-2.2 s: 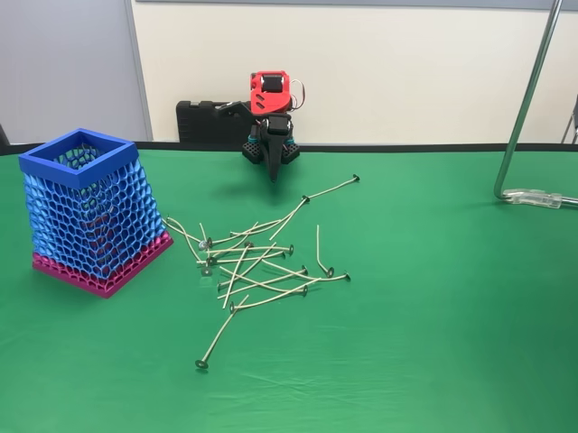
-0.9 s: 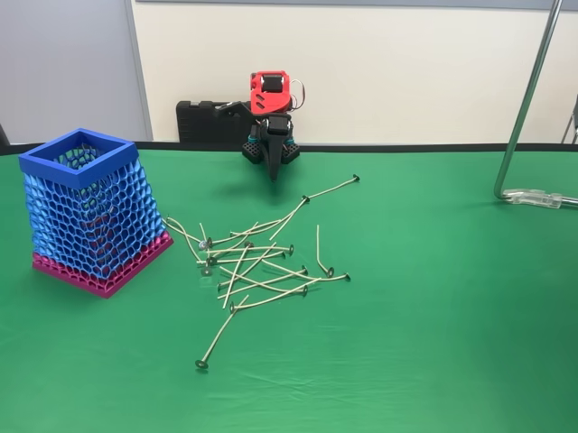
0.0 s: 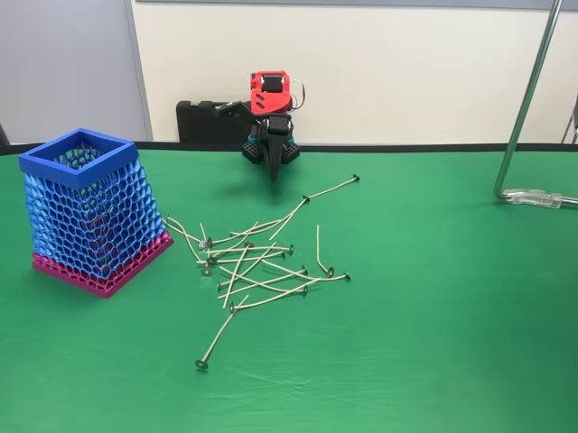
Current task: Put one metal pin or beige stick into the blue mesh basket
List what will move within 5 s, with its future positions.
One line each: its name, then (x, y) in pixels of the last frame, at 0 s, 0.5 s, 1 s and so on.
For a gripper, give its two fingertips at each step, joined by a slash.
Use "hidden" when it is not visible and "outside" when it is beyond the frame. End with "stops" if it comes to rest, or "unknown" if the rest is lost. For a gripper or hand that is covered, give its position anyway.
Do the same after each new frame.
gripper: (274, 182)/(274, 182) (274, 182)/(274, 182) (275, 173)/(275, 173) (279, 158)/(279, 158) (283, 162)/(283, 162) (290, 183)/(290, 183) (298, 205)/(298, 205) (309, 226)/(309, 226) (306, 233)/(306, 233) (299, 251)/(279, 254) (308, 258)/(287, 263)

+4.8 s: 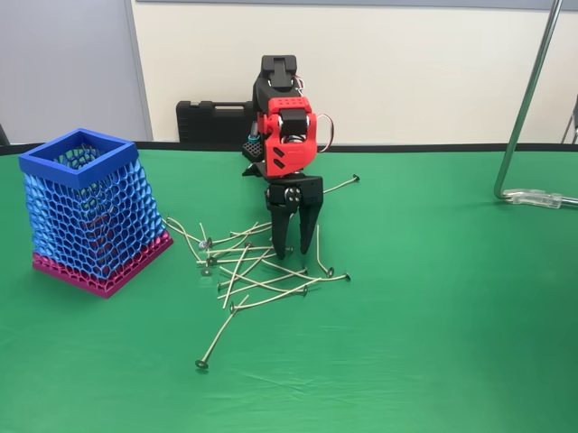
beige stick with metal tab: (262, 284) (262, 284) (262, 284) (262, 284) (262, 284) (263, 282) (266, 276) (272, 264) (272, 237) (260, 188) (224, 131)
beige stick with metal tab: (305, 275) (305, 275) (305, 275) (305, 275) (305, 275) (307, 274) (310, 270) (314, 262) (317, 245) (300, 222) (276, 210)
beige stick with metal tab: (275, 297) (275, 297) (275, 297) (275, 297) (275, 297) (275, 295) (275, 291) (278, 285) (277, 278) (273, 286) (273, 285)
beige stick with metal tab: (262, 284) (262, 284) (262, 284) (262, 284) (262, 284) (263, 279) (266, 266) (271, 256) (271, 240) (264, 231) (258, 243)
beige stick with metal tab: (235, 274) (235, 274) (235, 274) (235, 274) (235, 274) (243, 271) (263, 262) (266, 257) (267, 242) (256, 226) (238, 235)
gripper: (302, 256)/(281, 261) (310, 259)/(291, 264) (310, 262)/(292, 268) (309, 267)/(296, 271) (309, 267)/(296, 271) (309, 270)/(296, 273) (308, 268)/(308, 268) (310, 263)/(310, 263) (316, 231)/(316, 231) (300, 184)/(300, 184) (268, 147)/(268, 147)

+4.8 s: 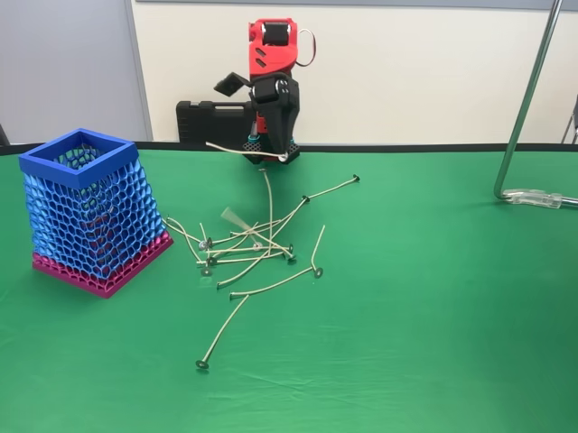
beige stick with metal tab: (247, 152) (191, 99) (135, 45) (69, 43) (45, 56) (42, 120) (40, 171) stops
beige stick with metal tab: (270, 209) (285, 212) (300, 215) stops
beige stick with metal tab: (261, 239) (254, 250) (247, 261) stops
beige stick with metal tab: (242, 226) (231, 247) (220, 268) stops
gripper: (281, 159)/(281, 159) (237, 116)/(237, 115) (171, 81)/(171, 81) (107, 82)/(107, 82) (83, 96)/(83, 95) (86, 107)/(86, 107) (78, 89)/(65, 69) (81, 76)/(74, 64) (163, 75)/(163, 75) (250, 119)/(250, 119) (270, 156)/(270, 156)

